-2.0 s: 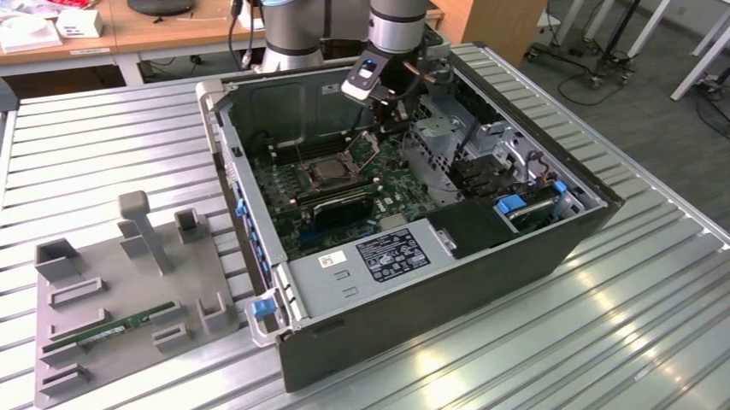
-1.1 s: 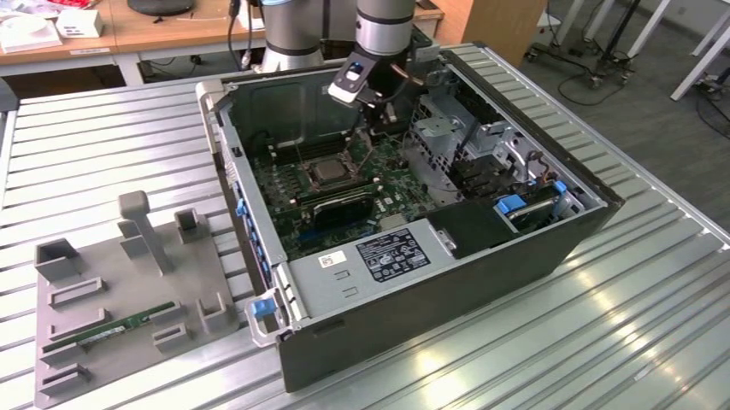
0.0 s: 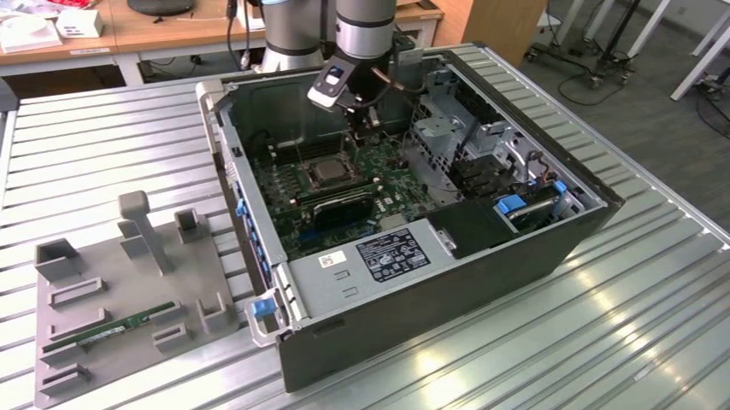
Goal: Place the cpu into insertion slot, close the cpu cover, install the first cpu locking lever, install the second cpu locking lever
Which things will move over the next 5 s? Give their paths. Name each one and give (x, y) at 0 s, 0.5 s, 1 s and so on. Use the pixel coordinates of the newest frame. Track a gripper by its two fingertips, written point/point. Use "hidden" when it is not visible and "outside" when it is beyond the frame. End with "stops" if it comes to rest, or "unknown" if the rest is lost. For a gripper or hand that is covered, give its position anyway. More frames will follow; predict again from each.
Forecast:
metal CPU socket cover: (347, 148) (329, 164) (328, 170) stops
black robot gripper: (357, 142)/(354, 138) (352, 143)/(349, 139) (350, 143)/(347, 139) (349, 143)/(346, 139) (342, 146)/(339, 141) (339, 148)/(335, 143) (336, 149)/(333, 145) (336, 149)/(333, 145) (336, 150)/(332, 146) (333, 152)/(329, 147) (329, 154)/(325, 150)

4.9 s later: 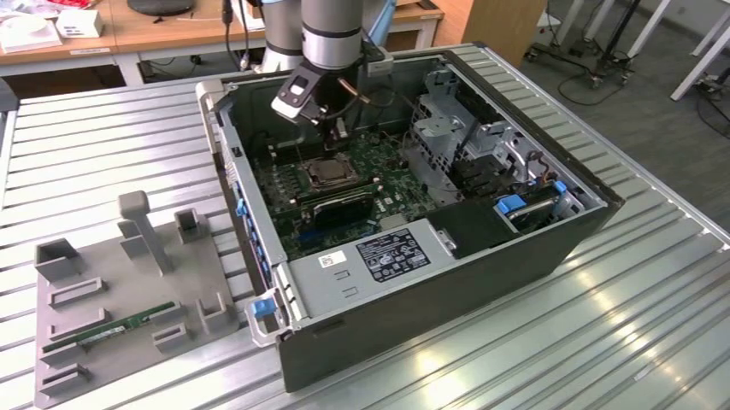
black robot gripper: (330, 154)/(326, 149) (325, 157)/(322, 153) (323, 161)/(320, 157) (322, 165)/(318, 160) (319, 167)/(316, 163) (319, 170)/(315, 165) stops

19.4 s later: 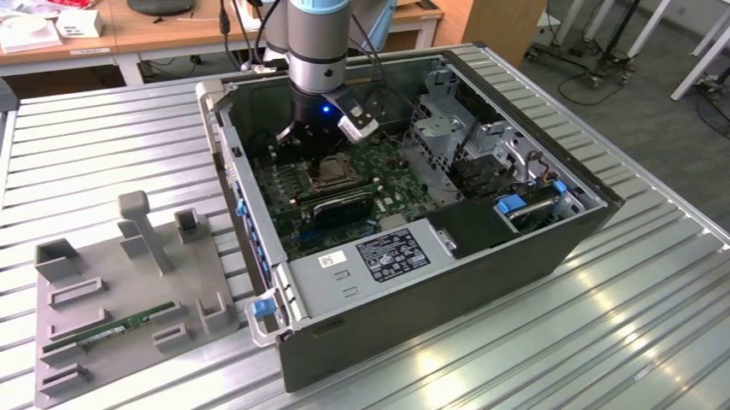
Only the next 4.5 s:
black robot gripper: (318, 177)/(313, 178) (318, 174)/(313, 175) (318, 171)/(313, 172) (318, 169)/(313, 170) (318, 166)/(313, 167) (318, 165)/(313, 166) (319, 165)/(314, 166) (323, 164)/(317, 165) (327, 163)/(321, 164) (330, 162)/(324, 163)

